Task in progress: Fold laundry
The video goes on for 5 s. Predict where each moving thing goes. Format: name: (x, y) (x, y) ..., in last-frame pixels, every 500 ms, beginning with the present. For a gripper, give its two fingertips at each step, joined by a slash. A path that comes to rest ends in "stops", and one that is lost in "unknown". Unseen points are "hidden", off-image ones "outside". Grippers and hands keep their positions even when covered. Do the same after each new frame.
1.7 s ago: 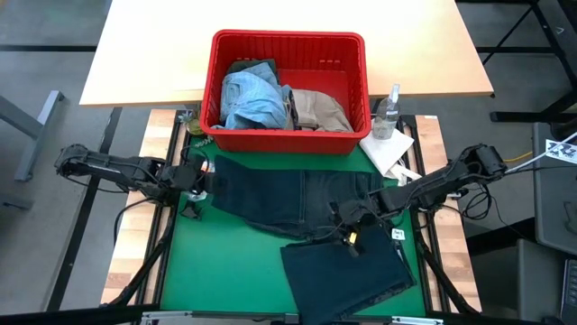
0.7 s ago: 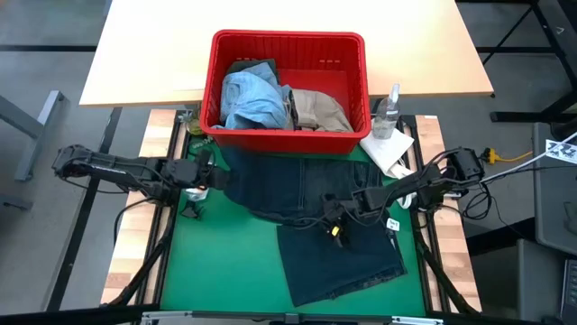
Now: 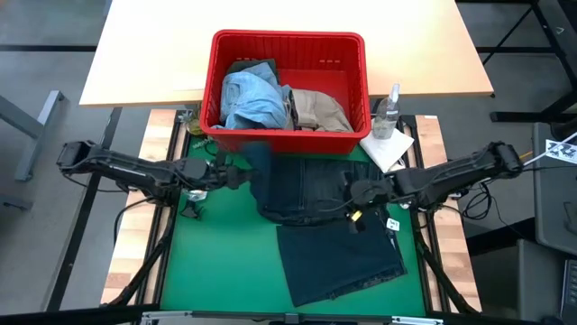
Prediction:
dark blue jeans: (328, 220) (331, 225) (334, 229) stops
left gripper: (258, 173)/(258, 176) (286, 182)/(286, 184) (314, 190)/(314, 192) (322, 188)/(322, 191) (327, 185)/(326, 188) (328, 182)/(327, 186) (321, 185)/(319, 189) (313, 189)/(310, 193) (308, 190)/(305, 195) stops
right gripper: (341, 202)/(344, 211) (348, 200)/(351, 207) (356, 198)/(358, 203) (357, 198)/(360, 202) (357, 198)/(360, 202) (356, 198)/(359, 202) (352, 198)/(356, 204) (348, 198)/(353, 205) (344, 200)/(350, 207) stops

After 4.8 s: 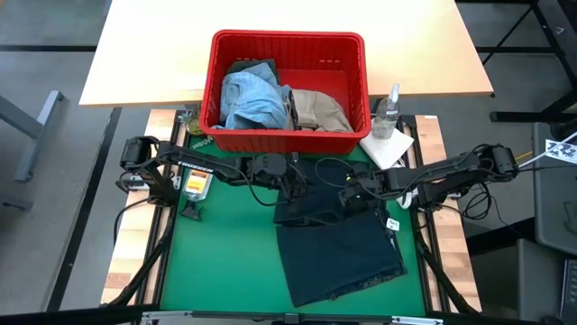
left gripper: (308, 190)/(305, 195) (307, 190)/(303, 195) (306, 190)/(302, 194) (305, 192)/(300, 198) (305, 198)/(299, 208) (303, 205)/(297, 215) (300, 215)/(296, 223) (299, 217)/(296, 223) (300, 203)/(295, 212) (301, 187)/(296, 198) (302, 187)/(297, 196)
right gripper: (343, 205)/(345, 208) (348, 201)/(350, 204) (352, 197)/(355, 200) (352, 194)/(355, 200) (354, 189)/(358, 197) (346, 201)/(350, 210) (339, 211)/(342, 217) (336, 214)/(339, 218) (335, 206)/(339, 214) (336, 194)/(341, 203) (338, 191)/(342, 199)

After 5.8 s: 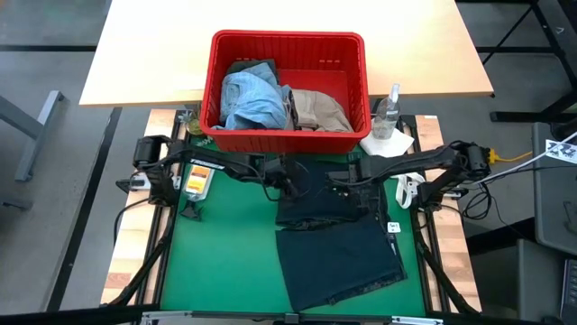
dark blue jeans: (335, 232) (335, 232) (335, 232) (335, 232) (335, 232) (335, 232) (335, 232) (332, 229) (320, 223) (308, 217) (303, 215)
left gripper: (303, 188)/(300, 193) (303, 193)/(299, 199) (302, 198)/(299, 203) (301, 201)/(299, 205) (301, 201)/(299, 205) (301, 201)/(299, 205) (301, 201)/(299, 205) (298, 200)/(297, 203) (285, 210)/(284, 213) (272, 220)/(270, 224) (266, 228)/(264, 231)
right gripper: (342, 187)/(345, 191) (337, 208)/(343, 217) (345, 227)/(352, 238) (358, 254)/(367, 265) (370, 281)/(380, 289) (367, 286)/(376, 293) (366, 288)/(369, 291) (356, 281)/(359, 283) (340, 259)/(342, 262) (323, 236)/(325, 240) (316, 226)/(318, 230)

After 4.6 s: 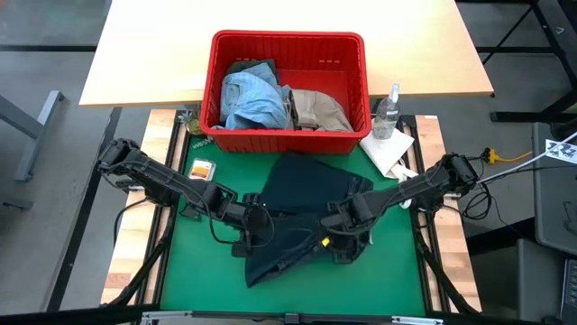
dark blue jeans: (306, 216) (302, 215) (300, 213) (301, 211) (301, 210) (303, 209) (306, 208) (307, 210) (310, 226) (317, 209) (325, 196)
left gripper: (270, 222)/(268, 226) (265, 229)/(263, 233) (256, 247)/(254, 251) (258, 247)/(256, 251) (260, 247)/(258, 251) (262, 244)/(261, 248) (267, 238)/(265, 242) (269, 232)/(267, 236) (265, 240)/(263, 244) (283, 202)/(281, 205) (296, 178)/(294, 182)
right gripper: (320, 232)/(322, 236) (316, 225)/(317, 228) (313, 219)/(315, 223) (309, 214)/(311, 217) (306, 208)/(308, 211) (306, 205)/(308, 208) (309, 208)/(311, 212) (320, 235)/(322, 238) (335, 259)/(337, 263) (348, 225)/(349, 229) (349, 195)/(351, 199)

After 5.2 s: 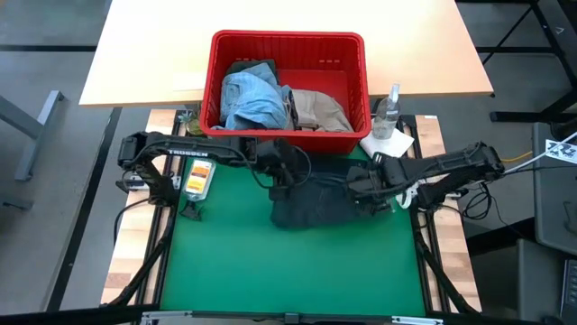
dark blue jeans: (328, 191) (331, 189) (332, 187) (333, 187) (334, 187) (335, 187) (335, 187) (334, 189) (325, 199) (320, 206) (315, 213)
left gripper: (300, 172)/(298, 175) (304, 166)/(302, 170) (305, 168)/(302, 170) (306, 166)/(302, 170) (311, 159)/(304, 170) (311, 158)/(306, 172) (302, 183)/(298, 193) (292, 200)/(290, 205) (281, 208)/(279, 212) stops
right gripper: (348, 184)/(350, 188) (344, 168)/(346, 172) (344, 166)/(345, 170) (343, 165)/(345, 170) (343, 161)/(346, 171) (341, 159)/(344, 171) (341, 169)/(344, 180) (343, 196)/(345, 202) (347, 205)/(349, 209) (345, 206)/(348, 212) (343, 207)/(347, 215)

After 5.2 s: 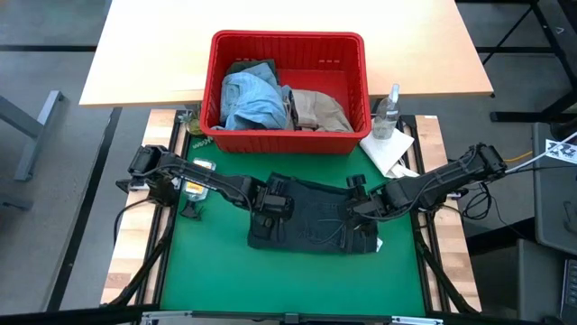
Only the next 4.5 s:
left gripper: (284, 207)/(278, 217) (283, 192)/(273, 200) (278, 192)/(273, 196) (282, 191)/(274, 196) (282, 187)/(273, 194) (278, 185)/(272, 189) (281, 183)/(274, 188) (279, 190)/(271, 200) (271, 217)/(264, 228) (269, 225)/(263, 235)
right gripper: (343, 208)/(346, 216) (347, 215)/(351, 222) (353, 219)/(356, 223) (348, 213)/(352, 220) (345, 211)/(349, 219) (350, 214)/(353, 219) (348, 211)/(352, 217) (343, 212)/(348, 221) (339, 229)/(346, 239) (340, 234)/(348, 243)

